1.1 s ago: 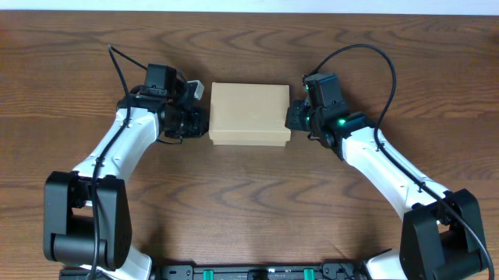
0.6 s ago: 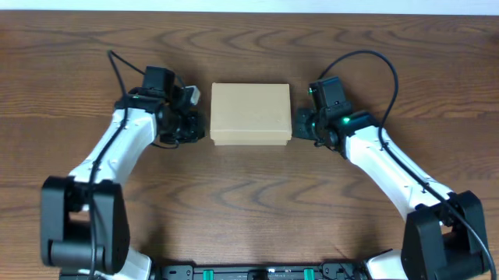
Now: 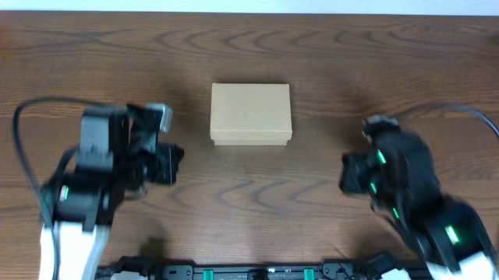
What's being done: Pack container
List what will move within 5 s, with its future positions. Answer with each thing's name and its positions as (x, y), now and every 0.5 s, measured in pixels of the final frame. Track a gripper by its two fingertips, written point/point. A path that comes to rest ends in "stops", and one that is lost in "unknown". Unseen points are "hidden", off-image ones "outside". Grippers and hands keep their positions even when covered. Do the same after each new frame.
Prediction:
robot's left gripper: (182, 153)/(182, 153) (182, 202)/(190, 204) (170, 207)/(203, 213) (163, 203)/(198, 207) (145, 171)/(184, 181) (151, 165)/(189, 175) stops
robot's right gripper: (346, 160)/(346, 160) (345, 211)/(353, 209) (332, 217)/(363, 214) (332, 217)/(363, 214) (331, 217)/(363, 214) (331, 217)/(363, 214) (331, 217)/(363, 214) (335, 210)/(367, 208) (321, 190)/(359, 175) (311, 188)/(347, 171) (311, 188)/(347, 171)

